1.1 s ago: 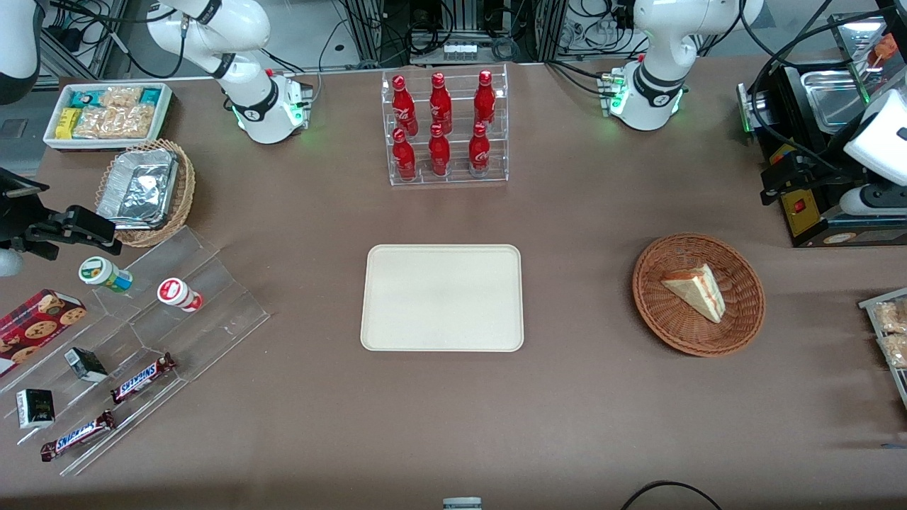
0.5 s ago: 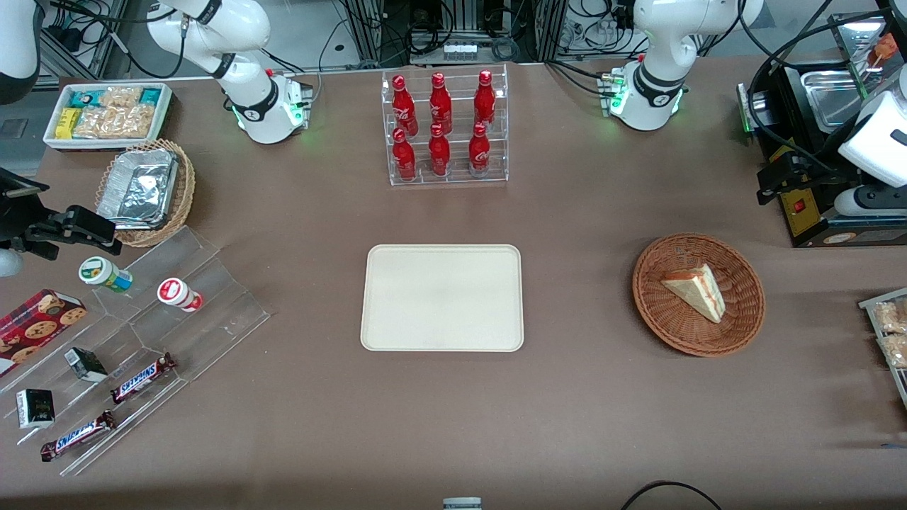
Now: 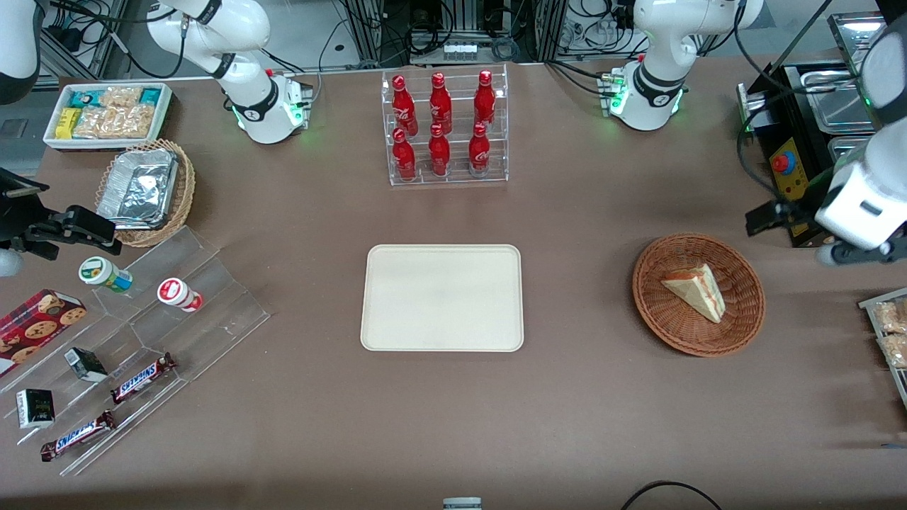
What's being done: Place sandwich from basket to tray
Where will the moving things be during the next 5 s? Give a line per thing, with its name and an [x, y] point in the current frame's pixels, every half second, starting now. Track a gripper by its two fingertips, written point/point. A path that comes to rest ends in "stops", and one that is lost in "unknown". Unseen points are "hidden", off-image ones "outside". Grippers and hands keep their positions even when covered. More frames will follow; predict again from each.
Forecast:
triangular sandwich: [697, 290] [697, 290] [697, 290] [697, 290] [697, 290] [698, 291] [679, 294] [623, 298] [563, 310] [520, 309] [498, 303]
gripper: [751, 229]/[807, 223] [737, 267]/[784, 253] [721, 285]/[757, 263] [699, 292]/[728, 269] [688, 297]/[714, 272] [687, 293]/[699, 280] [680, 293]/[694, 281] [615, 287]/[632, 279] [549, 291]/[564, 287] [504, 292]/[521, 290] [484, 283]/[499, 283]

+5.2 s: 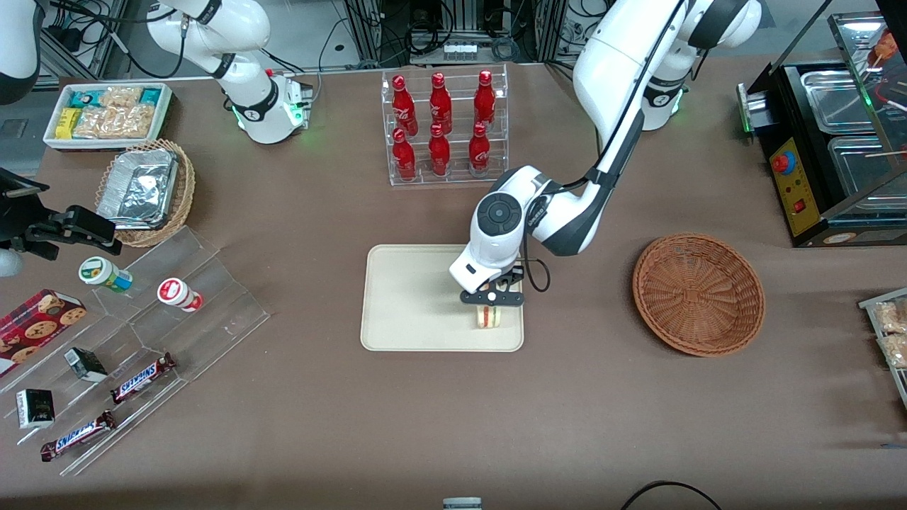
gripper: [481, 285]/[497, 285] [481, 286]/[498, 287] [471, 286]/[505, 287] [506, 285]/[549, 280] [582, 295]/[628, 286] [680, 276]/[729, 272] [731, 234]/[786, 229] [767, 199]/[825, 195] [756, 200]/[814, 197] stops

